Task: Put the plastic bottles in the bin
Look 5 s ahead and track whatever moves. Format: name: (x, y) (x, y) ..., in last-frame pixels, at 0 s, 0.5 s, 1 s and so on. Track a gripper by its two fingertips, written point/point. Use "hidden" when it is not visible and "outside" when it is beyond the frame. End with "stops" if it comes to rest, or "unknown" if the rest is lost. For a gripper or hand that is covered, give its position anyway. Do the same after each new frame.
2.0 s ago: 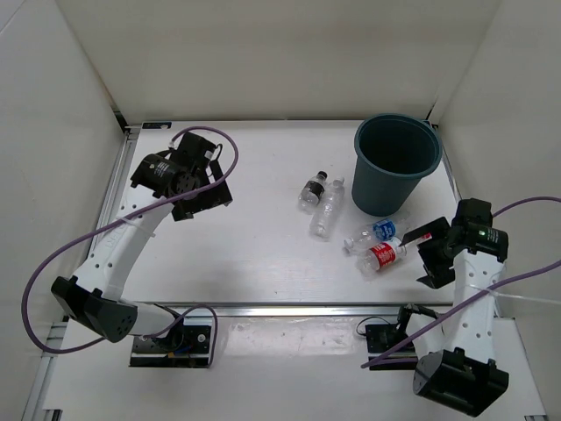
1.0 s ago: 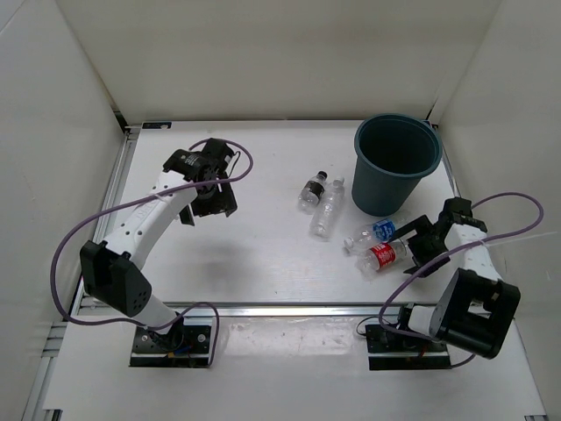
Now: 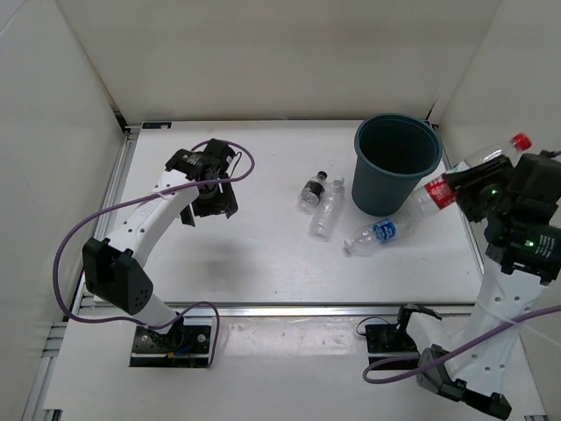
red-label plastic bottle: (465, 175) (415, 109) (384, 171) (385, 175) (387, 176) (387, 176) (387, 176) (393, 173) stops
blue-label plastic bottle: (377, 233) (377, 233) (377, 233) (377, 233) (377, 234) (385, 231) (415, 143) (396, 139) (380, 161) (380, 167) (380, 167)
robot's left gripper: (194, 223)/(227, 215) (194, 222)/(226, 214) (191, 218)/(223, 210) (190, 218)/(222, 211) (189, 220)/(221, 214) (190, 221)/(222, 214) (192, 218)/(224, 212) (196, 220)/(228, 213) (247, 139)/(276, 128) (284, 171)/(310, 170) (294, 178)/(318, 177)
robot's right gripper: (446, 176)/(455, 191) (402, 103)/(420, 123) (429, 167)/(446, 197) (398, 218)/(405, 248) (390, 214)/(396, 242) (394, 225)/(402, 241) (450, 87)/(463, 106) (433, 107)/(455, 133) (417, 123)/(439, 148) (408, 140)/(430, 165) (406, 145)/(428, 169)

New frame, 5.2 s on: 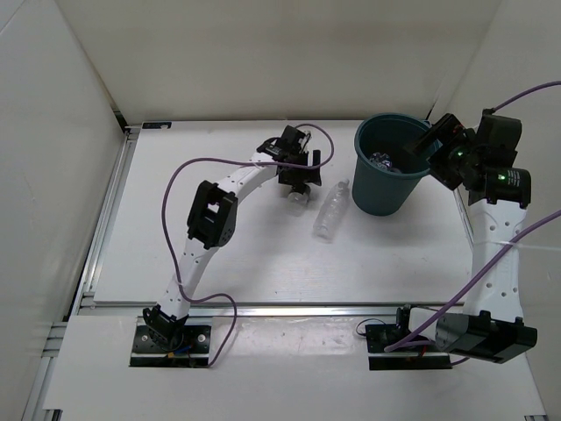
small black-label plastic bottle: (302, 189) (298, 186) (310, 123) (350, 93) (378, 125) (386, 146) (388, 156) (386, 161) (388, 161) stops
clear unlabeled plastic bottle: (332, 210) (339, 213) (340, 213) (340, 213) (340, 213) (340, 213) (340, 213) (340, 213) (344, 214) (333, 208) (346, 135)
robot's left gripper: (296, 183)/(320, 183) (296, 188)/(310, 187) (301, 97)/(315, 92) (359, 84)/(372, 82) (376, 114)/(389, 113) (376, 127)/(398, 126) (283, 110)/(306, 105) (312, 198)/(333, 197) (331, 212)/(349, 209) (331, 214)/(339, 211) (329, 88)/(336, 84)
robot's right gripper: (407, 146)/(429, 169) (408, 148)/(431, 171) (408, 150)/(431, 173) (444, 116)/(470, 142) (452, 143)/(483, 167) (445, 141)/(476, 166) (433, 144)/(461, 167) (424, 159)/(451, 183) (427, 165)/(455, 190) (429, 174)/(458, 198) (428, 176)/(455, 201)

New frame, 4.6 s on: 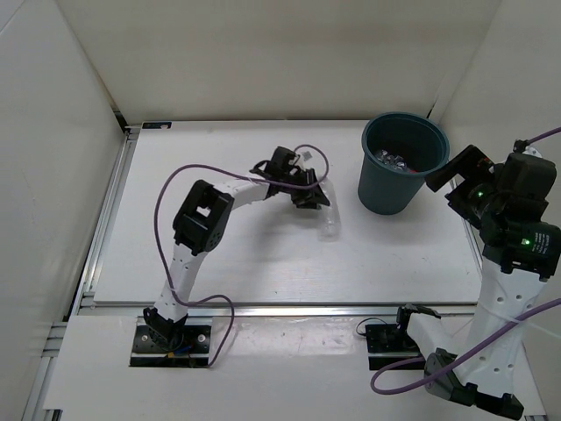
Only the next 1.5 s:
clear unlabeled plastic bottle: (327, 206) (350, 120) (379, 100) (394, 133)
robot's left gripper: (321, 206)/(329, 202) (337, 84)/(345, 80) (374, 108)/(384, 106) (349, 127)/(373, 130)
robot's right gripper: (428, 175)/(457, 200) (429, 176)/(456, 202) (430, 181)/(458, 207) (431, 187)/(458, 213)

